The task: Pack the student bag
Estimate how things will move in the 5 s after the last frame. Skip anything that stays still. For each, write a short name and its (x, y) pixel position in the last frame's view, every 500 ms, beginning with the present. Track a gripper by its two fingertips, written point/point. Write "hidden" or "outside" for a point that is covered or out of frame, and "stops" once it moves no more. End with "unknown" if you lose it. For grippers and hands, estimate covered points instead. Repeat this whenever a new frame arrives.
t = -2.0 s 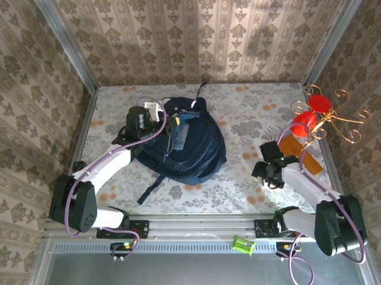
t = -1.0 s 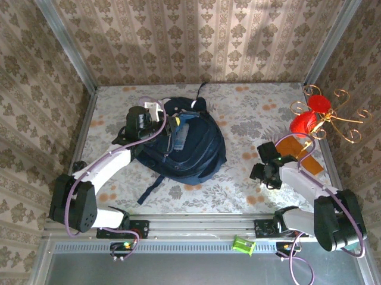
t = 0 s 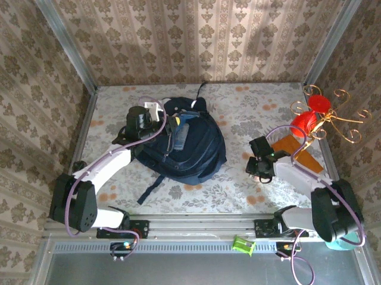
small pink and white stapler: (255, 178) hidden (186, 139) (187, 138) hidden hidden hidden hidden hidden hidden hidden
left gripper: (179, 121)/(179, 123) (179, 120)/(179, 123) (179, 119)/(179, 122) (180, 121)/(180, 124) (185, 127)/(185, 132) (183, 137)/(183, 144) (168, 145)/(169, 149) (169, 145)/(170, 148) stops
right gripper: (252, 170)/(250, 175) (202, 141)/(201, 147) (186, 130)/(184, 137) (197, 134)/(196, 141) (208, 133)/(207, 141) (207, 136)/(206, 143) (192, 149)/(192, 156) (193, 150)/(192, 156) (180, 171)/(180, 177) (176, 172)/(176, 178) (177, 172)/(177, 175)

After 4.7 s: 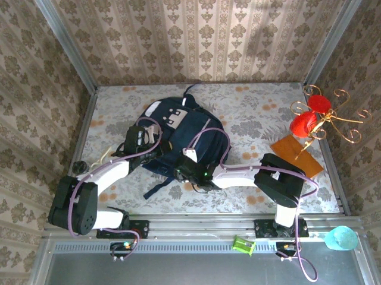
left gripper: (171, 145)/(171, 148) (171, 145)/(172, 148) (171, 145)/(171, 148) (168, 146)/(169, 149) (167, 146)/(167, 149) (167, 146)/(167, 149) (168, 144)/(168, 148) (168, 142)/(168, 147) (179, 147)/(176, 155) (199, 159)/(195, 168) (202, 161)/(201, 166)
right gripper: (176, 172)/(176, 176) (178, 172)/(178, 175) (186, 172)/(186, 175) (203, 167)/(203, 170) (206, 161)/(209, 168) (201, 161)/(205, 170) (201, 161)/(205, 168) (206, 159)/(208, 164) (209, 158)/(210, 162) stops

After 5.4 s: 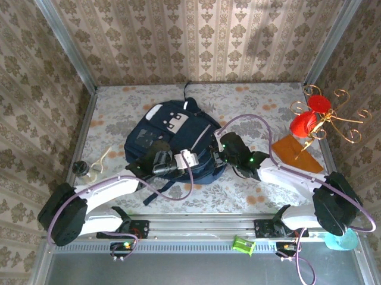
navy blue backpack: (176, 142) (177, 144) (177, 145) (177, 147) (178, 149) (178, 150) (181, 148) (184, 144) stops
left gripper: (195, 164)/(194, 167) (189, 167)/(188, 172) (207, 158)/(207, 161) (197, 159)/(197, 162) (190, 160)/(190, 164) (189, 160)/(189, 164) (190, 159)/(190, 162) (188, 151)/(189, 163) (162, 135)/(171, 147) (142, 133)/(151, 140) (136, 140)/(140, 145)
right gripper: (212, 153)/(213, 156) (214, 151)/(215, 155) (214, 154)/(215, 157) (216, 154)/(217, 157) (216, 152)/(217, 155) (216, 148)/(217, 152) (219, 147)/(220, 151) (225, 142)/(226, 149) (234, 136)/(235, 145) (245, 134)/(245, 143) (253, 134)/(252, 144)

